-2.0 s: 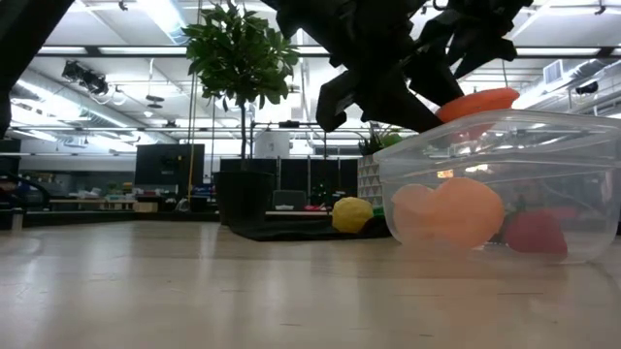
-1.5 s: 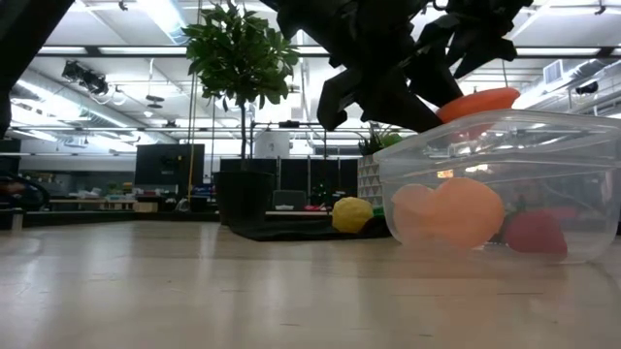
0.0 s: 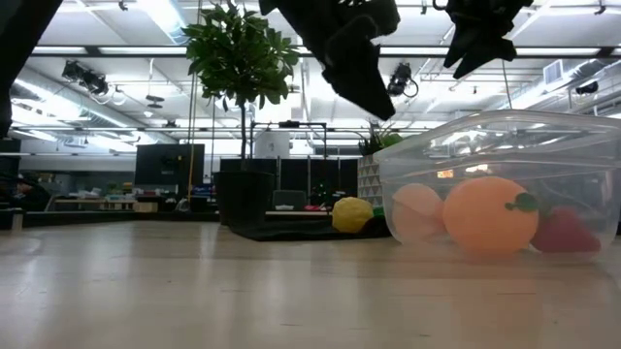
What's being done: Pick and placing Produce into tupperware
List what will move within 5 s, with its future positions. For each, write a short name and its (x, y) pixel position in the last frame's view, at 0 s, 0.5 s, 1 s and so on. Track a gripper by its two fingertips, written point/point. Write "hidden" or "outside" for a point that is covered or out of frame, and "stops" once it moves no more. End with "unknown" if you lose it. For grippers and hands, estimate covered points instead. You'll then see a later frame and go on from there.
robot's left gripper: (392, 114)/(397, 111) (373, 130)/(380, 123) (393, 90)/(403, 78) outside outside outside (240, 6)/outside (240, 9)/outside (240, 13)/(242, 0) stops
robot's right gripper: (445, 67)/(454, 78) (445, 67)/(454, 78) (444, 66)/(454, 78) (440, 62)/(449, 75) (370, 77)/(376, 95) (341, 123)/(345, 140) (337, 160)/(337, 171) (349, 184)/(345, 193) (354, 206)/(348, 211) (354, 212)/(348, 216) (353, 212)/(348, 215)

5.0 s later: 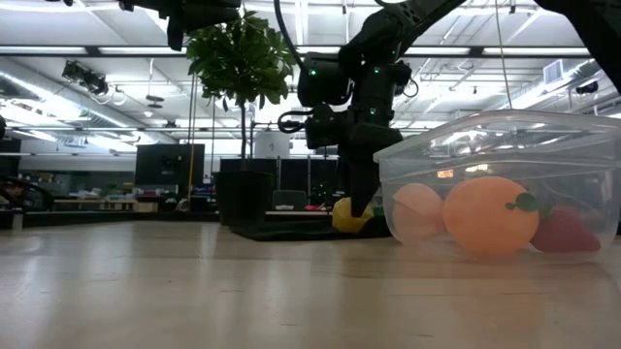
yellow toy lemon: (353, 215) (353, 215) (351, 189) (388, 95) (422, 73) (444, 117) (456, 127) (466, 130) (468, 137) (474, 157) (495, 179)
robot's right gripper: (353, 212)/(348, 215) (352, 212)/(348, 215) (350, 184)/(347, 189) (377, 77)/(371, 100) (455, 79)/(422, 105) (467, 116)/(417, 122) (485, 130)/(429, 139) (494, 125)/(435, 138) (497, 138)/(436, 151) (515, 156)/(449, 169) (474, 116)/(425, 125)

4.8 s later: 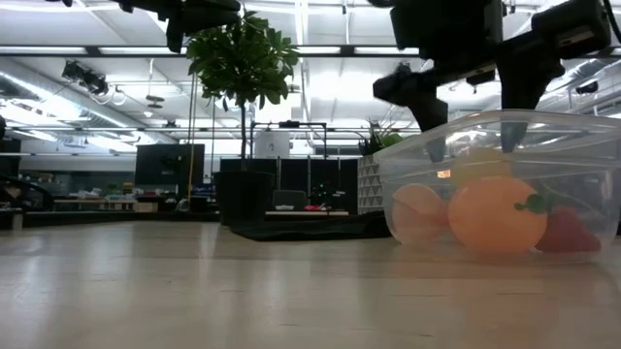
yellow toy lemon: (481, 175) (515, 185) stops
robot's left gripper: (240, 17)/(242, 6) (240, 17)/(242, 6) (240, 17)/(242, 5) (240, 10)/outside (241, 3)/outside (241, 4)/outside (240, 8)/outside (240, 10)/(243, 0) (240, 10)/outside (240, 15)/(243, 5) (240, 16)/(243, 6)
robot's right gripper: (503, 156)/(437, 164) (425, 34)/(417, 51) outside outside outside outside (471, 62)/(471, 62) (482, 59)/(482, 59) (472, 89)/(472, 89) (467, 112)/(467, 113) (475, 72)/(475, 72)

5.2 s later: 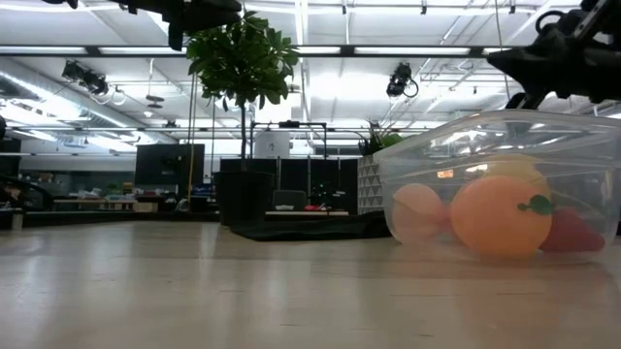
robot's left gripper: (240, 16)/(243, 6) (240, 17)/(243, 6) (240, 17)/(243, 6) outside outside outside outside outside outside (155, 4)/(155, 4) (169, 50)/(169, 50)
robot's right gripper: (487, 61)/(487, 61) (493, 77)/(493, 77) stops

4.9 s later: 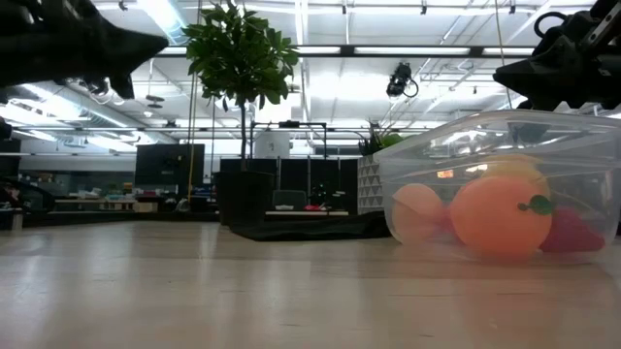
robot's left gripper: (167, 38)/(167, 38) (166, 83)/(166, 83) (157, 98)/(157, 98) (160, 106)/(160, 106) (161, 106)/(160, 106) (161, 107)/(161, 107) stops

